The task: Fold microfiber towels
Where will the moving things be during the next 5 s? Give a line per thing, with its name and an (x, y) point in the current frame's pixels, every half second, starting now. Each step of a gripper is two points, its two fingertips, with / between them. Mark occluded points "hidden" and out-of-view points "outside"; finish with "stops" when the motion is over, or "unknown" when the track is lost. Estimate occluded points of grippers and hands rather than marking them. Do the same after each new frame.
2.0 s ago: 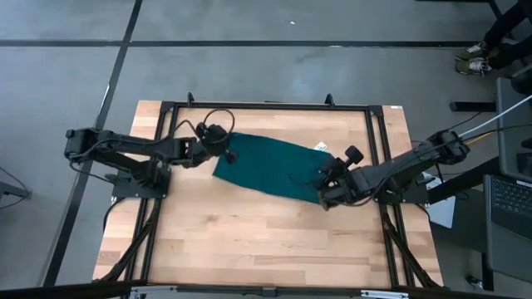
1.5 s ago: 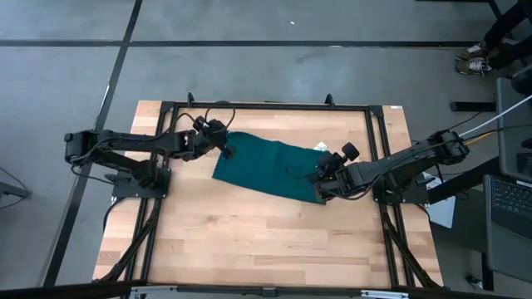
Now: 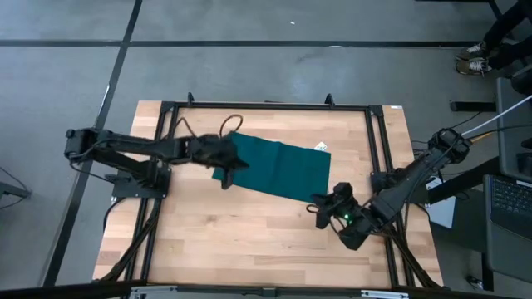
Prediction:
teal microfiber towel: (274, 168) (274, 168) (274, 168) (274, 168) (274, 168) (271, 191) (262, 202) (249, 199) stops
robot's left gripper: (250, 167)/(250, 167) (251, 173)/(251, 173) (280, 191)/(280, 192) (308, 183)/(308, 183) (312, 187)/(312, 187) (295, 222)/(295, 222) (248, 241)/(248, 241) (238, 191)/(238, 191) (229, 162)/(230, 162) (222, 161)/(223, 161) (220, 153)/(222, 154)
robot's right gripper: (311, 197)/(313, 195) (319, 202)/(321, 200) (335, 211)/(337, 208) (335, 214)/(336, 213) (337, 221)/(337, 220) (337, 223)/(337, 222) (333, 231)/(333, 231) (320, 220)/(322, 215) (310, 203)/(314, 198) (284, 181)/(287, 177) (274, 162)/(277, 158)

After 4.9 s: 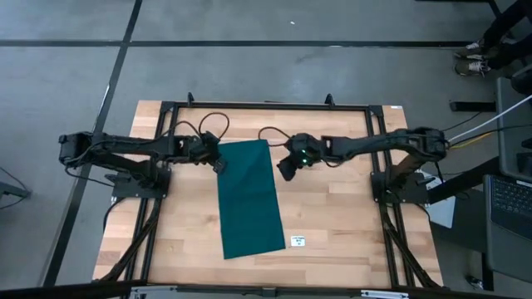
robot's left gripper: (221, 154)/(222, 155) (217, 146)/(221, 149) (212, 145)/(216, 148) (214, 146)/(219, 148) (215, 145)/(219, 147) (218, 145)/(223, 147) (219, 145)/(223, 147) (221, 145)/(225, 147) (221, 145)/(225, 147) (221, 145)/(225, 147) (228, 149)/(228, 149)
robot's right gripper: (277, 165)/(280, 162) (269, 147)/(274, 142) (269, 145)/(273, 140) (269, 148)/(274, 144) (268, 144)/(273, 141) (259, 147)/(263, 143) (261, 144)/(266, 140) (264, 144)/(270, 140) (262, 149)/(268, 145) (260, 151)/(264, 148) (258, 151)/(259, 151)

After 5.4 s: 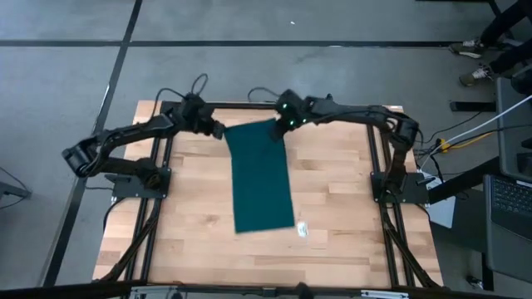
teal microfiber towel: (259, 176) (265, 166) (266, 155) (264, 129) (261, 167) (258, 215) (258, 222) stops
robot's left gripper: (229, 129)/(229, 129) (236, 135)/(236, 135) (235, 114)/(235, 114) (234, 86)/(234, 86) (237, 176)/(237, 176) (233, 218)/(233, 218) (233, 209)/(233, 209) (238, 195)/(238, 195) (237, 183)/(241, 186) (227, 200)/(229, 203) (234, 236)/(235, 238)
robot's right gripper: (275, 128)/(275, 128) (285, 132)/(285, 132) (287, 115)/(287, 115) (293, 90)/(293, 90) (284, 186)/(284, 186) (283, 217)/(283, 217) (284, 221)/(284, 221) (282, 207)/(282, 207) (281, 201)/(283, 198) (278, 218)/(281, 214) (277, 235)/(279, 232)

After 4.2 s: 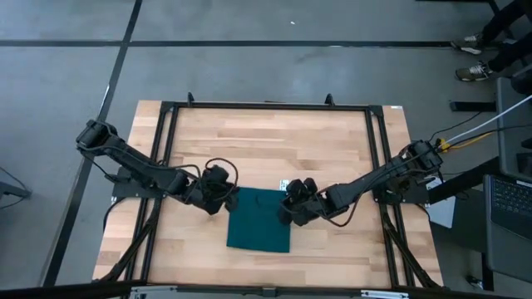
teal microfiber towel: (259, 220) (258, 222) (257, 225) (255, 227) (255, 227) (255, 227) (255, 227) (255, 229) (254, 230) (255, 234) (257, 243)
robot's left gripper: (237, 186)/(240, 189) (228, 218)/(229, 221) (239, 239)/(239, 239) (233, 265)/(233, 265) (229, 258)/(229, 258) (231, 261)/(230, 263) (228, 251)/(227, 257) (233, 254)/(233, 260) (232, 259)/(231, 266) (234, 260)/(233, 266) (233, 259)/(233, 261)
robot's right gripper: (279, 200)/(283, 196) (277, 232)/(278, 229) (278, 235)/(279, 233) (284, 244)/(285, 242) (291, 253)/(292, 250) (293, 256)/(294, 246) (287, 256)/(287, 246) (286, 258)/(286, 248) (284, 257)/(284, 247) (284, 257)/(284, 248) (284, 251)/(284, 250)

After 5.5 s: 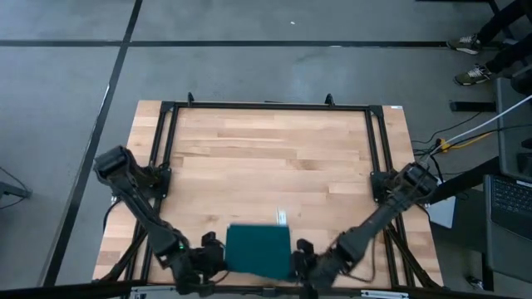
teal microfiber towel: (258, 251) (258, 243) (249, 205) (256, 166) (260, 177) (263, 188) (265, 197) (269, 203) stops
robot's left gripper: (230, 267)/(230, 267) (233, 237)/(233, 237) (235, 188)/(235, 188) (244, 161)/(244, 161) (238, 201)/(238, 201) (246, 178)/(246, 178) (240, 183)/(240, 183) (244, 203)/(244, 203) (243, 209)/(243, 212) (230, 192)/(230, 192) (231, 162)/(231, 162)
robot's right gripper: (288, 277)/(288, 277) (290, 244)/(290, 244) (276, 198)/(276, 198) (280, 167)/(280, 167) (295, 219)/(295, 219) (297, 194)/(297, 194) (297, 194)/(297, 194) (297, 206)/(297, 206) (288, 209)/(289, 205) (313, 197)/(314, 196) (342, 184)/(343, 183)

